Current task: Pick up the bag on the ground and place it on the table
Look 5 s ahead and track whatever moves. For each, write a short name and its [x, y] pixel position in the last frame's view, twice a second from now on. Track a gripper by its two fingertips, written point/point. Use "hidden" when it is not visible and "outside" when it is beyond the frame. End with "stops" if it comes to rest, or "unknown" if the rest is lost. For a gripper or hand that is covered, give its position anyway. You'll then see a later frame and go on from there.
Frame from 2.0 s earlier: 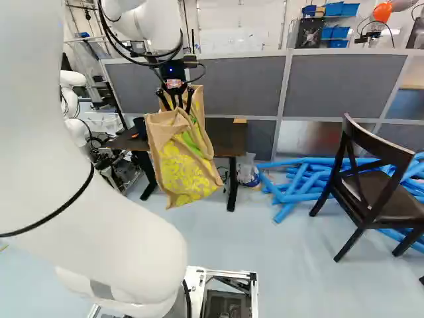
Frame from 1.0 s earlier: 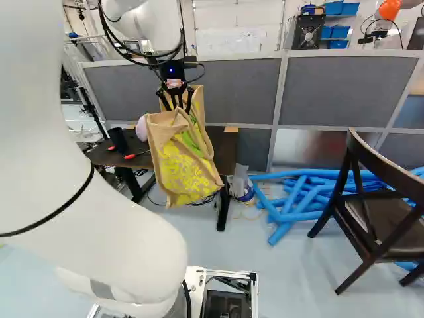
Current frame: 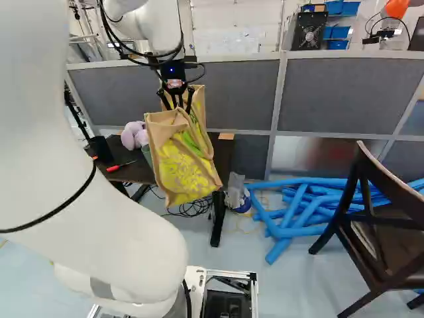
burlap tote bag with yellow pattern: [184, 151] [187, 146] [191, 141] [196, 135] [201, 132] [205, 133] [207, 136] [208, 139] stops
black two-finger gripper with orange tips: [178, 126]/[182, 126] [181, 122]/[185, 122] [185, 118]/[189, 118] [191, 115]/[194, 115] [196, 116]/[200, 116] [200, 120]/[203, 120] [202, 125]/[205, 125] [203, 128]/[206, 128] [197, 129]/[213, 128] [192, 127]/[217, 124] [189, 124]/[219, 120]

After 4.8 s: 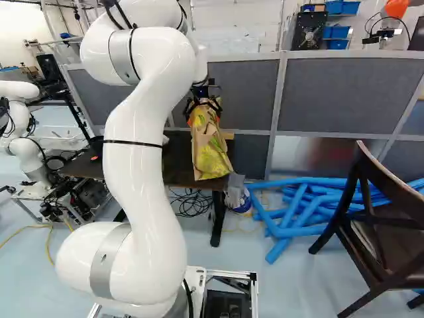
burlap tote bag with yellow pattern: [209, 142] [209, 142] [209, 142] [209, 142] [209, 142] [209, 142] [210, 141] [210, 138] [212, 134] [213, 130] [214, 127]
black two-finger gripper with orange tips: [189, 126]/[219, 122] [187, 122]/[218, 118] [184, 118]/[216, 114] [182, 111]/[214, 108] [182, 108]/[213, 104] stops

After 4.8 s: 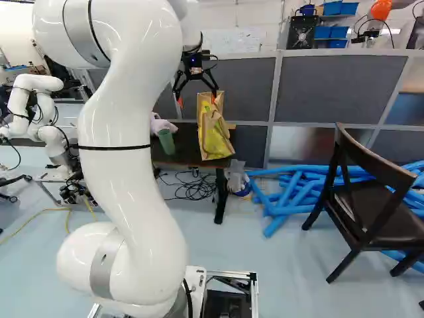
black two-finger gripper with orange tips: [182, 108]/[213, 104] [182, 108]/[213, 104] [182, 108]/[213, 104] [182, 108]/[213, 104] [182, 109]/[214, 105] [182, 109]/[214, 105] [182, 110]/[214, 106] [184, 114]/[215, 110] [185, 119]/[216, 114] [187, 125]/[218, 118] [187, 132]/[218, 124]

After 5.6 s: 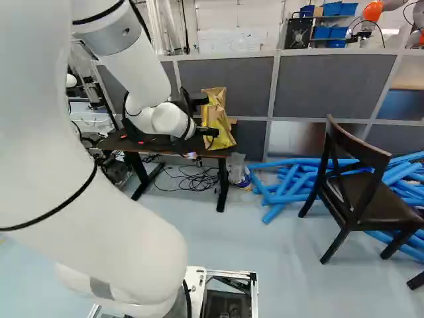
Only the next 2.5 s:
black two-finger gripper with orange tips: [186, 140]/[217, 133] [182, 147]/[215, 140] [179, 153]/[212, 147] [177, 158]/[211, 152] stops

